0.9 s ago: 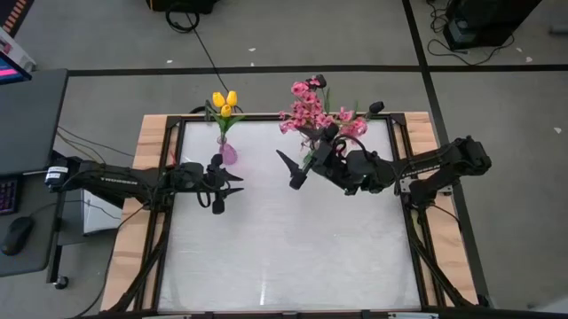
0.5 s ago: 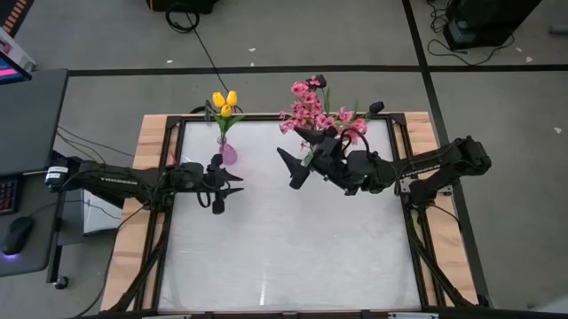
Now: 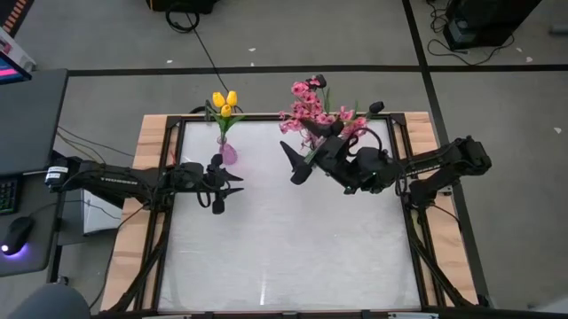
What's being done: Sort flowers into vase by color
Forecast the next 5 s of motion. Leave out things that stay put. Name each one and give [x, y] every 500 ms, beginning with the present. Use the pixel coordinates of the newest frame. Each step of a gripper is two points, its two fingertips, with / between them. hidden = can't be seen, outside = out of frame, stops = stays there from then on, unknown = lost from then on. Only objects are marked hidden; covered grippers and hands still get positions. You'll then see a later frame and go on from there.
robot's right gripper: [281, 141]/[300, 118] [291, 133]/[308, 112] [312, 132]/[326, 109] [317, 139]/[332, 112] [314, 146]/[327, 118] [317, 143]/[328, 118] [357, 152]/[357, 121] [392, 174]/[384, 145] [376, 185]/[372, 159] [366, 198]/[360, 174] [360, 208]/[353, 186]

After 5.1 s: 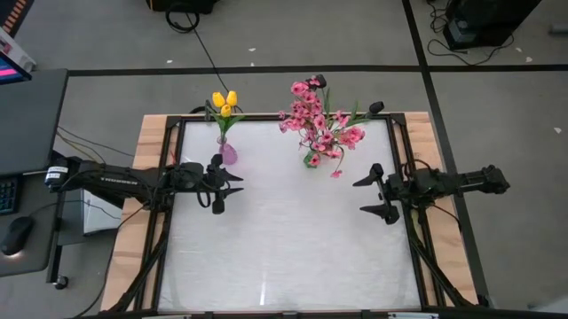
robot's left gripper: [244, 180]/[244, 189] [244, 180]/[244, 189] [244, 180]/[244, 189] [244, 180]/[244, 189] [232, 178]/[232, 186] [217, 175]/[217, 184] [212, 169]/[212, 179] [221, 176]/[221, 185] stops

